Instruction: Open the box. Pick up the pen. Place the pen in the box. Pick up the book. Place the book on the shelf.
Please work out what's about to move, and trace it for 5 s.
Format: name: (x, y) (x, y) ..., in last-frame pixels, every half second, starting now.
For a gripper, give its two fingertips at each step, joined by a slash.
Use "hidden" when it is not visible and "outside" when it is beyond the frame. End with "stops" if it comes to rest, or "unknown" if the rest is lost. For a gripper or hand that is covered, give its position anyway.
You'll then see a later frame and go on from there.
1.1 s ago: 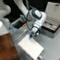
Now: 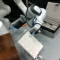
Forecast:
white spiral notebook: (31, 45) (32, 41) (33, 38) (31, 34) (28, 31) (22, 28) (16, 28) (9, 31) (3, 34) (1, 37) (2, 39)
gripper: (30, 36)/(30, 36) (31, 33)/(31, 33) (32, 29)/(32, 30) (32, 25)/(31, 25) (29, 21)/(29, 22) (24, 18)/(24, 19) (18, 18)/(18, 18) (8, 21)/(8, 21) (4, 23)/(4, 24) (0, 27)/(1, 27) outside/(0, 27)

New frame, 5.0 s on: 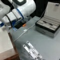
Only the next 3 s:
gripper: outside/(0, 27) (3, 24)/(5, 25) (12, 19)/(13, 21) (19, 18)/(21, 19) (27, 21)/(31, 20) (30, 25)/(35, 22) (31, 26)/(36, 21)

